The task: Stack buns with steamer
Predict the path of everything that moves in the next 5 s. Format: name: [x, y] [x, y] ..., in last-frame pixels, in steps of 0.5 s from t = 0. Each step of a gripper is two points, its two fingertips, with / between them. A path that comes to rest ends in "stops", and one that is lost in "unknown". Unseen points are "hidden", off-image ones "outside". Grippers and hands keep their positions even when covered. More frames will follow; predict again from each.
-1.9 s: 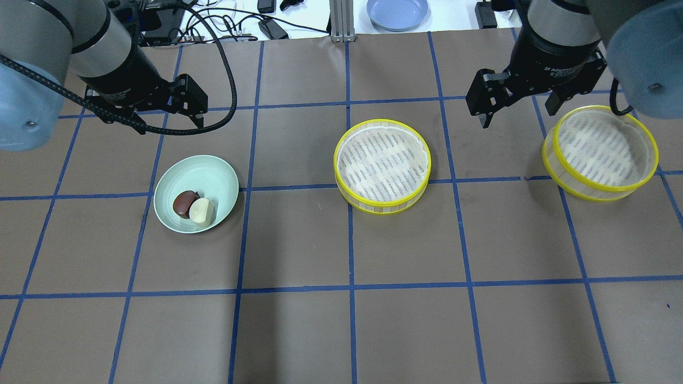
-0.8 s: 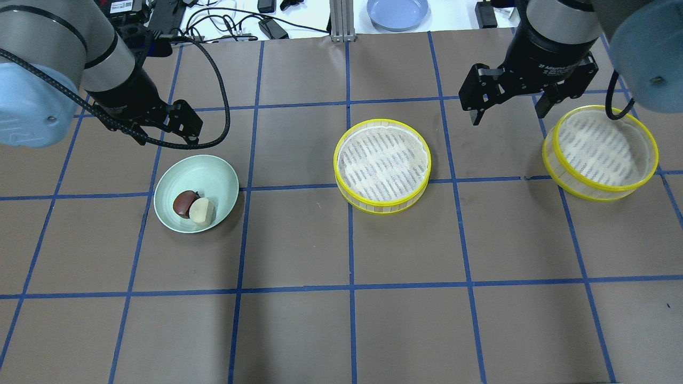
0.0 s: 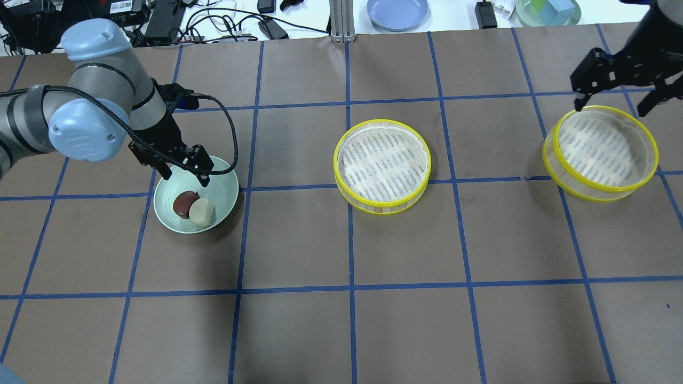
white bun: [202, 211] [202, 211] [202, 211] [204, 214] [206, 192] [247, 157] [320, 138] [349, 139] [368, 143] stops
yellow-rimmed steamer tray: [601, 153] [601, 153] [601, 153] [601, 153] [601, 153] [601, 154] [603, 158] [605, 154] [608, 144] [605, 138] [553, 129]
robot's left gripper: [174, 182]/[208, 187] [187, 199]/[214, 204] [191, 209]/[212, 212] [202, 213]/[205, 213] [201, 190]/[204, 190] [240, 153]/[242, 153] [314, 136]/[316, 135] [349, 141]/[350, 140] [347, 155]/[357, 148] [317, 152]/[347, 132] [244, 134]/[282, 119]
robot's right gripper: [592, 110]/[649, 117] [643, 122]/outside [648, 137]/outside [636, 146]/[676, 146] [634, 147]/[669, 144] [637, 155]/[651, 153] [642, 155]/[646, 155] [647, 148]/[651, 148] [652, 139]/[656, 138] [645, 130]/[649, 130] [594, 120]/[599, 120]

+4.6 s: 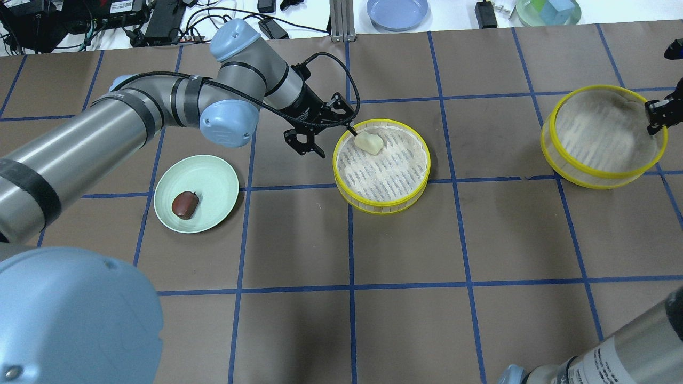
brown bun: [186, 205] [186, 205] [186, 205] [186, 205] [186, 205] [185, 203] [186, 195] [193, 165] [217, 149] [263, 134] [290, 125]
yellow-rimmed steamer tray: [604, 137] [542, 127] [480, 117] [404, 138] [383, 143] [383, 145] stops
robot's left gripper: [306, 150]/[339, 129] [226, 134]/[267, 121] [167, 148]/[209, 149] [158, 181]/[194, 187] [171, 197]/[202, 204] [179, 204]/[205, 211] [186, 195]/[193, 197] [190, 163]/[197, 163] [228, 143]/[233, 142] [261, 133]/[266, 131] [293, 124]/[298, 121]
robot's right gripper: [639, 128]/[643, 128] [578, 118]/[583, 119] [492, 124]/[496, 125] [447, 149]/[451, 150] [431, 153]/[435, 154] [430, 157]/[434, 158] [429, 160]/[433, 161] [429, 158]/[432, 159] [429, 158]/[432, 159] [423, 156]/[438, 161] [419, 134]/[461, 146]

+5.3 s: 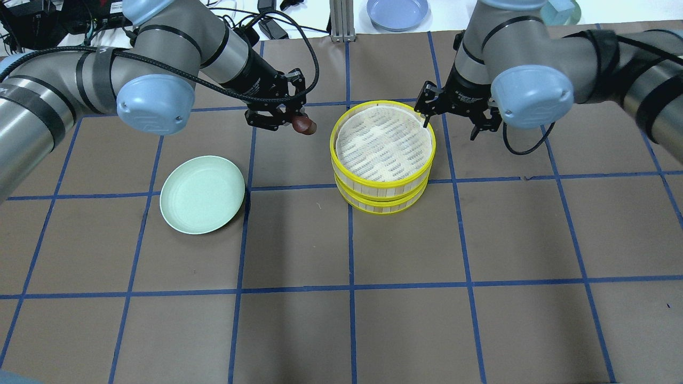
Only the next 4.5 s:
brown bun: [303, 124] [339, 126] [356, 139] [358, 144] [366, 141] stops
robot's left gripper: [312, 124]/[316, 120] [340, 127]/[343, 122] [355, 142]/[367, 127] [343, 146]/[370, 113] [331, 143]/[362, 113] [248, 126]/[292, 113] [176, 121]/[226, 118] [147, 127]/[203, 127] [145, 130]/[201, 131] [147, 132]/[202, 133]
robot's right gripper: [438, 115]/[483, 128] [475, 91]/[531, 103] [487, 105]/[549, 109] [492, 111]/[553, 106] stops

